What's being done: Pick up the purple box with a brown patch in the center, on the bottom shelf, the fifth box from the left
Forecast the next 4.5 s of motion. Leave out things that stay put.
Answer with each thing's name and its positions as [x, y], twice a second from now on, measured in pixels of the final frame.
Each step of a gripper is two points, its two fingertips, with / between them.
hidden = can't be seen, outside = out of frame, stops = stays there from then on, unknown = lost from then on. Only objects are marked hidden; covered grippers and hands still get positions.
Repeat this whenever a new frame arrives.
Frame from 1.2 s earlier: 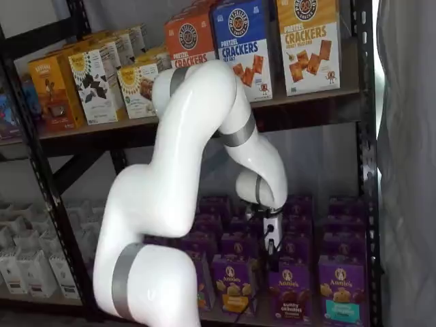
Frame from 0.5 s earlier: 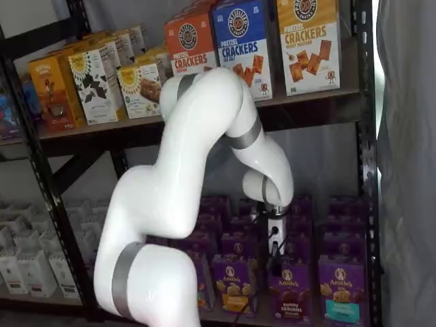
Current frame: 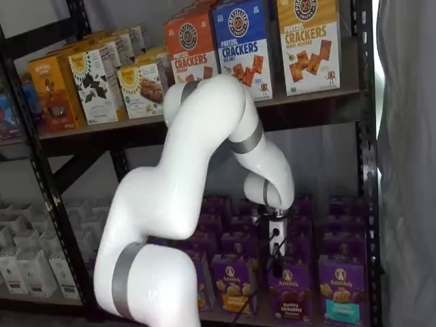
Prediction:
purple Annie's box with brown patch: [290, 291] [290, 291] [290, 291] [290, 291] [290, 291] [290, 291] [290, 291] [289, 292] [283, 296] [274, 299]
gripper: [278, 274]/[280, 253] [279, 276]/[282, 255] [280, 280]/[283, 259] [281, 281]/[284, 261] [282, 280]/[284, 264] [283, 279]/[284, 267] [283, 279]/[283, 270] [282, 280]/[283, 273] [276, 282]/[276, 276] [264, 283]/[265, 276]

